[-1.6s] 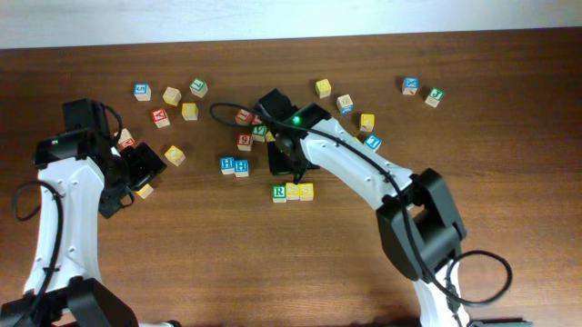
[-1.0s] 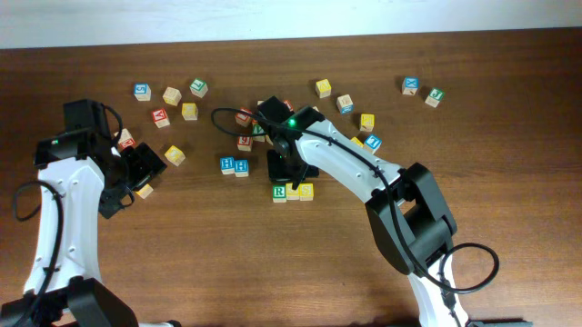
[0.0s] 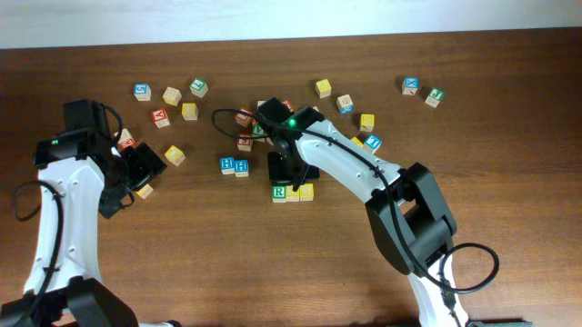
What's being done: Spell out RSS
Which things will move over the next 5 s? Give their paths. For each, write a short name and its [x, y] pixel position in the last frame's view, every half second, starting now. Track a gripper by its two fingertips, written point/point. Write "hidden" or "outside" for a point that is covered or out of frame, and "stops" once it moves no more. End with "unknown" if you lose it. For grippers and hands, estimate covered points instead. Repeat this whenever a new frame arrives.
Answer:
robot's left gripper: [121, 201]/[158, 169] [121, 202]/[158, 169] [190, 185]/[203, 178] [254, 195]/[254, 195] [266, 194]/[266, 194] [263, 197]/[263, 197] [217, 165]/[241, 160] [203, 165]/[249, 156] stops
robot's right gripper: [289, 183]/[289, 183] [318, 152]/[318, 152] [342, 179]/[342, 179] [334, 192]/[334, 192] [314, 193]/[314, 193] [319, 193]/[320, 193] [375, 183]/[376, 183] [371, 246]/[423, 235] [371, 233]/[424, 224] [402, 221]/[450, 216] [389, 217]/[432, 207]

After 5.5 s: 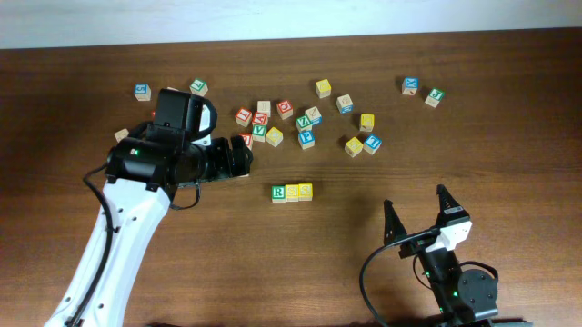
robot's left gripper: [203, 165]/[248, 156] [203, 165]/[248, 156] [203, 165]/[248, 156] [203, 165]/[248, 156] [203, 165]/[248, 156] [200, 168]/[246, 159] [152, 198]/[201, 196] [145, 226]/[196, 225] [153, 218]/[205, 224] [156, 205]/[206, 211] [134, 211]/[185, 205]
robot's right gripper: [388, 201]/[432, 190] [400, 199]/[445, 194] [402, 199]/[449, 194] stops

